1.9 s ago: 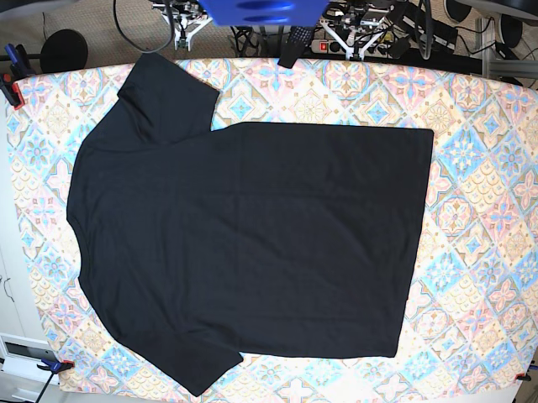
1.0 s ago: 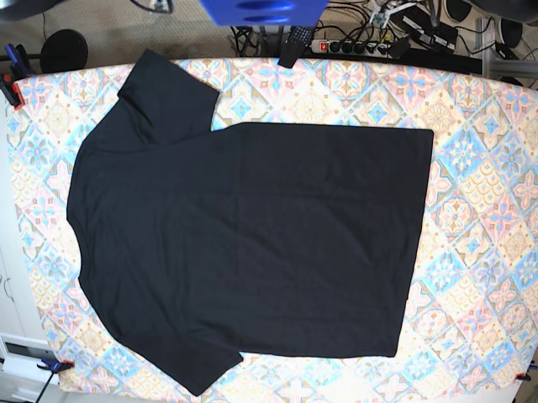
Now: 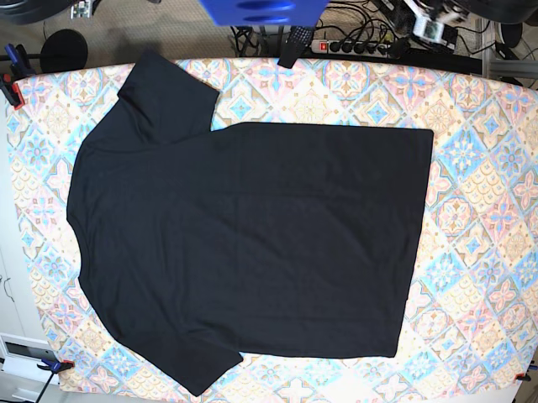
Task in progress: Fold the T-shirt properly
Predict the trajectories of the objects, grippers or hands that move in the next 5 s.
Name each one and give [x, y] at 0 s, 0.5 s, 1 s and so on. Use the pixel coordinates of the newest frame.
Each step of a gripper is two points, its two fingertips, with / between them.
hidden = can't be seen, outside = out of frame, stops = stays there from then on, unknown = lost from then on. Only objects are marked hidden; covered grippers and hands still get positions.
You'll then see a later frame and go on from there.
black T-shirt: [236, 233] [236, 233] [236, 233] [236, 232] [236, 232] [237, 230] [237, 230] [237, 230] [237, 230] [238, 230] [239, 215]
robot's left gripper: [397, 26]/[396, 25] [412, 96]/[410, 96] [415, 115]/[408, 125] [410, 138]/[405, 150] [392, 144]/[392, 145] [391, 140]/[391, 140] [391, 140]/[391, 140] [391, 140]/[391, 140] [391, 137]/[391, 138] [391, 137]/[391, 138] [395, 126]/[395, 126]
robot's right gripper: [91, 4]/[90, 4] [97, 38]/[96, 38] [101, 48]/[100, 48] [101, 47]/[100, 47] [110, 66]/[106, 65] [126, 89]/[113, 83] [144, 85]/[132, 80] [144, 81]/[132, 75] [144, 77]/[133, 72] [168, 82]/[156, 78] [144, 69]/[143, 68]

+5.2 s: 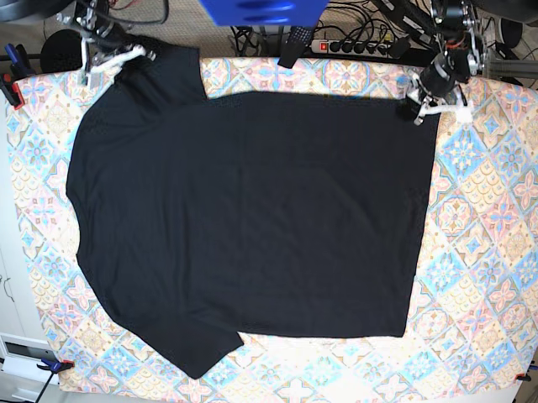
black T-shirt: [240, 209] [241, 180] [240, 188] [240, 207] [240, 224] [240, 225] [240, 225] [239, 225] [239, 222] [239, 221] [239, 214]
robot's left gripper: [398, 111]/[398, 112] [399, 78]/[399, 79] [400, 104]/[400, 105] [405, 168]/[405, 168] [402, 193]/[402, 193] [401, 187]/[398, 199] [402, 145]/[397, 158] [405, 154]/[403, 168] [396, 164]/[396, 165] [395, 156]/[395, 157] [396, 147]/[396, 148]
robot's right gripper: [142, 53]/[141, 53] [144, 16]/[143, 16] [135, 44]/[134, 44] [128, 136]/[126, 136] [131, 177]/[129, 177] [137, 193]/[126, 190] [107, 156]/[95, 155] [110, 152]/[98, 150] [102, 117]/[92, 112] [111, 132]/[99, 123] [107, 133]/[105, 131]

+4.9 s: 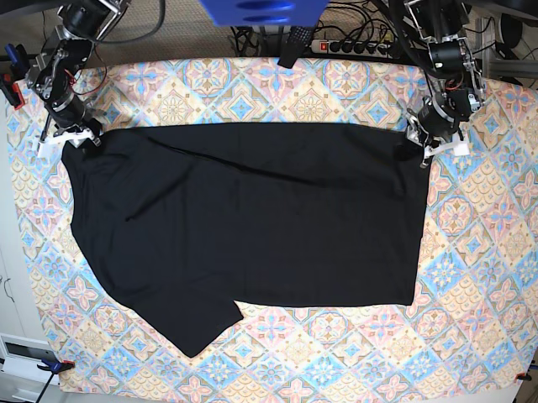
black T-shirt: [239, 220] [240, 188] [239, 164] [239, 164] [239, 164] [239, 164] [239, 164] [239, 164] [239, 161] stops
robot's left gripper: [395, 151]/[395, 152] [398, 118]/[398, 119] [398, 95]/[398, 96] [422, 74]/[420, 87] [464, 165]/[457, 176] [442, 228]/[432, 240] [423, 230]/[411, 240] [394, 233]/[387, 238] [398, 222]/[397, 222] [418, 208]/[417, 208] [416, 200]/[415, 200]
robot's right gripper: [108, 141]/[103, 136] [102, 95]/[101, 94] [99, 69]/[96, 68] [83, 69]/[72, 65] [68, 97]/[55, 95] [66, 124]/[52, 123] [68, 139]/[53, 138] [67, 142]/[53, 141] [82, 168]/[66, 169] [106, 199]/[92, 202] [106, 217]/[93, 218]

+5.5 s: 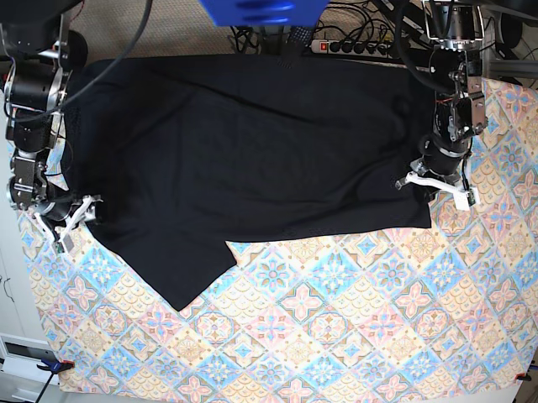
black T-shirt: [239, 156] [241, 156] [241, 159] [238, 149] [232, 128] [226, 122] [221, 120] stops
robot's left gripper: [414, 197]/[414, 198] [421, 196]/[420, 196] [421, 195]/[420, 196] [419, 180]/[418, 180] [419, 152]/[418, 153] [417, 124]/[417, 124] [409, 123]/[397, 128] [424, 146]/[408, 153] [418, 143]/[403, 150] [416, 150]/[401, 157] [415, 149]/[401, 156]
robot's right gripper: [103, 207]/[80, 212] [98, 199]/[86, 201] [88, 222]/[87, 222] [81, 195]/[80, 195] [55, 168]/[54, 169] [58, 154]/[56, 154] [60, 142]/[49, 146] [44, 151]/[30, 155] [60, 165]/[45, 171] [125, 188]/[113, 196] [137, 206]/[119, 214]

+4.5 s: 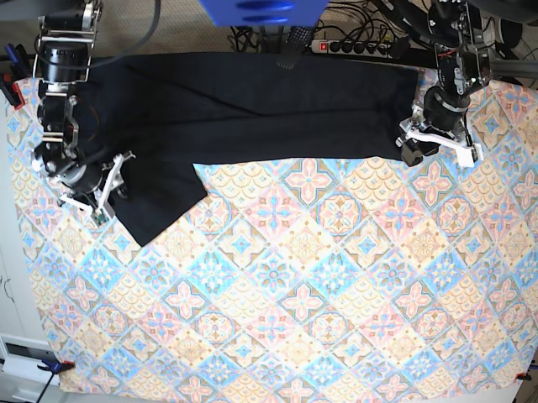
black T-shirt: [217, 119] [217, 119] [217, 119] [217, 119] [217, 118] [221, 111] [225, 106] [223, 104] [223, 104] [223, 104] [232, 105]
robot's left gripper: [416, 150]/[401, 157] [415, 149]/[401, 156] [415, 149]/[401, 156] [415, 147]/[400, 154] [415, 149]/[400, 156] [415, 149]/[401, 156] [416, 150]/[401, 157] [417, 148]/[403, 155] [430, 132]/[413, 135] [413, 111]/[397, 113] [402, 105]/[386, 107]
robot's right gripper: [125, 188]/[113, 196] [137, 206]/[119, 214] [134, 207]/[113, 214] [132, 199]/[118, 204] [117, 194]/[116, 194] [79, 168]/[78, 169] [61, 93]/[60, 93] [58, 89]/[39, 101] [63, 94]/[37, 105] [83, 100]/[57, 112] [82, 103]/[56, 116]

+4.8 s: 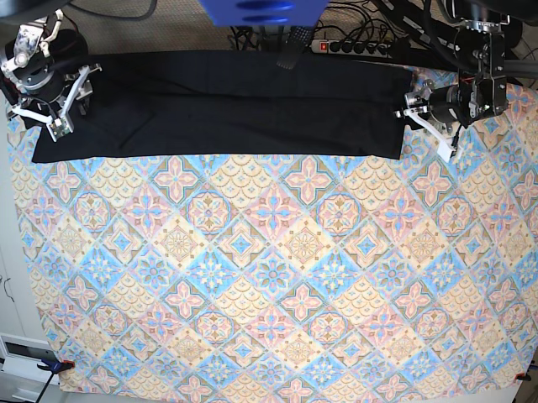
black T-shirt: [223, 104] [245, 107] [268, 110] [290, 113] [285, 110] [280, 108] [276, 107] stops
robot's left gripper: [410, 109]/[394, 112] [389, 99]/[373, 101] [372, 107]/[370, 107] [473, 138]/[471, 139] [438, 138]/[436, 138] [368, 116]/[366, 116] [350, 115]/[349, 115] [340, 105]/[320, 101] [409, 136]/[389, 137] [412, 127]/[392, 130] [411, 127]/[392, 130]
robot's right gripper: [82, 102]/[56, 114] [81, 103]/[55, 116] [80, 103]/[54, 115] [81, 108]/[55, 120] [81, 111]/[55, 123] [79, 113]/[53, 125] [79, 114]/[53, 126] [79, 114]/[52, 126] [102, 109]/[77, 123] [119, 110]/[94, 120] [143, 100]/[120, 111]

